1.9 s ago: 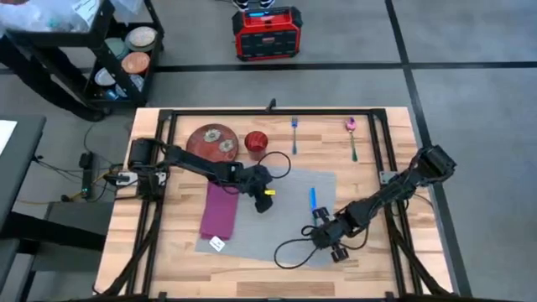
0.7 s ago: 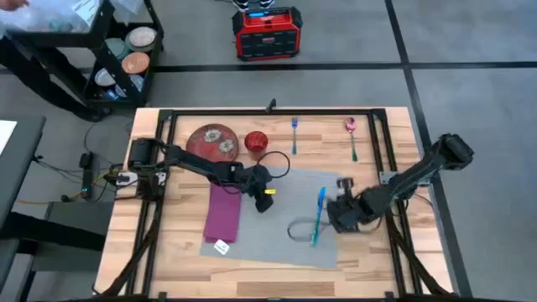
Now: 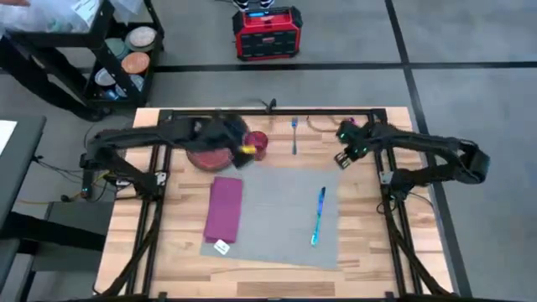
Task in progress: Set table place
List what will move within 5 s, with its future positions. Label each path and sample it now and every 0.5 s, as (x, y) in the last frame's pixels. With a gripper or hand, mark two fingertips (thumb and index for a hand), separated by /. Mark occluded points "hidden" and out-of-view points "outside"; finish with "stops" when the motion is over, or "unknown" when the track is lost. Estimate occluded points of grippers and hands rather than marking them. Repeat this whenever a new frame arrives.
iridescent pink spoon: (352, 137) (352, 137) (352, 137) (348, 139) (341, 171) (335, 203) (334, 226) (340, 229) (339, 229) (338, 227) (333, 223)
left gripper: (242, 161)/(237, 160) (214, 159)/(210, 157) (214, 160)/(210, 159) (213, 160)/(209, 159) (213, 160)/(209, 159) (213, 160)/(209, 159) (213, 160)/(209, 159) (213, 160)/(209, 159) (213, 160)/(209, 158) (215, 159)/(211, 157) (217, 158)/(213, 156)
right gripper: (345, 148)/(355, 151) (347, 138)/(361, 138) (347, 138)/(359, 138) (347, 140)/(352, 139) (340, 174)/(344, 173) (332, 208)/(337, 207) (331, 226)/(336, 228) (337, 228)/(341, 231) (337, 227)/(341, 229) (337, 222)/(341, 225) (331, 217)/(337, 218)
human hand: (25, 1)/(31, 4) (21, 13)/(27, 23) (17, 1)/(23, 4) outside outside outside outside outside outside outside outside

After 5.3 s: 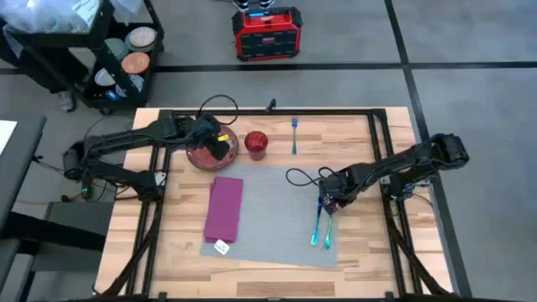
iridescent blue fork: (294, 135) (294, 135) (294, 135) (294, 135) (294, 135) (294, 135) (293, 135) (275, 155) (257, 175) (239, 195) (223, 215)
left gripper: (218, 157)/(214, 155) (218, 157)/(214, 155) (214, 156)/(210, 154) (200, 146)/(196, 146) stops
right gripper: (327, 213)/(333, 214) (322, 192)/(334, 195) (314, 141)/(326, 143) (297, 132)/(310, 132) (290, 136)/(303, 135) (289, 135)/(301, 134) (290, 136)/(295, 135) (273, 156)/(277, 157) (255, 177)/(258, 178) (237, 197)/(240, 200) (222, 214)/(224, 216)

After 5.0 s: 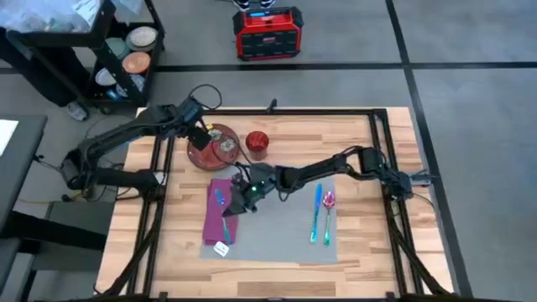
iridescent blue fork: (223, 215) (223, 206) (222, 208) (219, 208) (214, 210) stops
left gripper: (200, 147)/(196, 146) (201, 146)/(196, 145) (201, 145)/(197, 144) (201, 145)/(197, 144) (201, 145)/(197, 144) (193, 163)/(189, 161) (199, 180)/(195, 179) (209, 192)/(205, 191) (210, 196)/(206, 195) (209, 199)/(205, 198) (210, 202)/(206, 201)
right gripper: (222, 214)/(224, 216) (222, 206)/(225, 209) (221, 208)/(224, 210) (219, 207)/(223, 210) (220, 208)/(226, 212) (241, 169)/(247, 173) (345, 125)/(351, 129) (362, 118)/(366, 125) stops
human hand: outside outside outside (29, 0)/(39, 4) (28, 0)/(39, 4) (28, 0)/(39, 4) (29, 0)/(40, 3) (32, 0)/(42, 5) (38, 1)/(48, 8) (45, 1)/(55, 11) (51, 7)/(64, 18)

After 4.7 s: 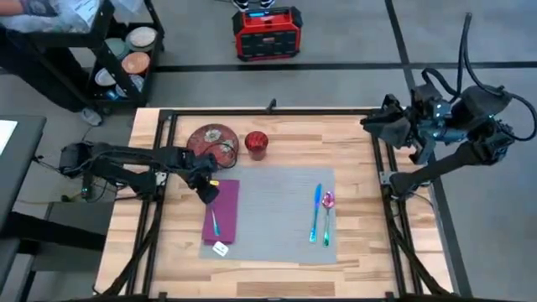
left gripper: (209, 200)/(205, 199) (211, 202)/(207, 201) (211, 201)/(207, 200) (209, 200)/(205, 199) (209, 201)/(205, 200) (210, 202)/(206, 201) (214, 202)/(209, 202) (217, 201)/(213, 201) (220, 201)/(215, 201) (222, 198)/(218, 198) (224, 179)/(219, 178)
right gripper: (360, 121)/(363, 128) (364, 120)/(369, 127) (362, 124)/(367, 131) (363, 131)/(367, 139) (363, 133)/(368, 142) (363, 135)/(368, 143) (362, 136)/(367, 143) (361, 138)/(366, 145) (361, 138)/(366, 146) (360, 142)/(365, 150) (356, 129)/(371, 147)
human hand: (48, 2)/(58, 13) (55, 8)/(67, 19) (65, 6)/(72, 16) outside outside outside outside outside outside outside outside

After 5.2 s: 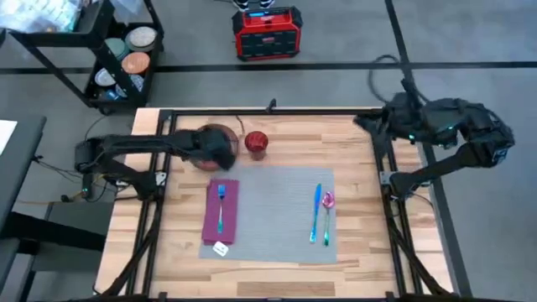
red floral plate: (212, 147) (212, 147) (212, 147) (212, 147) (213, 147) (217, 149) (222, 151) (228, 150) (235, 149) (241, 147) (242, 141)
red cup: (256, 145) (256, 145) (256, 145) (256, 145) (256, 145) (256, 145) (257, 145) (264, 145) (271, 145) (277, 145) (279, 145)
left gripper: (227, 166)/(222, 165) (197, 133)/(192, 135) (200, 132)/(192, 140) (202, 133)/(190, 142) (204, 138)/(191, 146) (206, 139)/(195, 146) (207, 140)/(199, 146) (212, 140)/(205, 145) (216, 139)/(212, 145) (220, 138)/(217, 143) (221, 132)/(218, 136)
right gripper: (353, 120)/(375, 144) (356, 112)/(362, 143) (334, 125)/(352, 152) (328, 131)/(349, 157) (325, 130)/(348, 157) (324, 133)/(349, 159) (324, 137)/(351, 162) (323, 138)/(350, 163) stops

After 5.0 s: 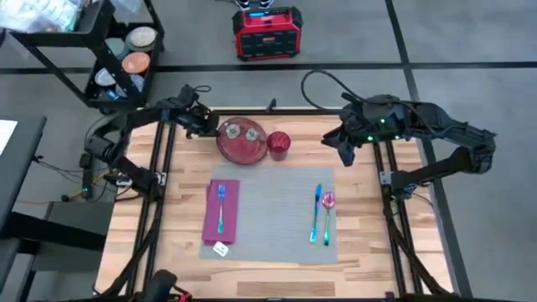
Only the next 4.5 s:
iridescent blue fork: (221, 208) (221, 201) (221, 194) (224, 190) (235, 197) (241, 205) (241, 212) stops
red floral plate: (242, 141) (242, 151) (243, 160) (243, 168) (243, 167) (245, 167) (248, 168) (252, 167) (255, 174) (270, 191)
left gripper: (221, 132)/(218, 136) (222, 139)/(220, 142) (224, 145)/(222, 149) (226, 150)/(224, 154) (225, 147)/(222, 150) (227, 148)/(224, 151) (231, 153)/(228, 156) (234, 154)/(231, 157) (237, 159)/(234, 162) (253, 174)/(250, 177)
right gripper: (321, 141)/(347, 166) (320, 148)/(348, 173) (320, 156)/(349, 180) (318, 163)/(348, 187) (315, 170)/(346, 193) (313, 174)/(343, 195) (313, 172)/(342, 192) (313, 169)/(341, 190) (313, 171)/(341, 190) (315, 176)/(345, 197)

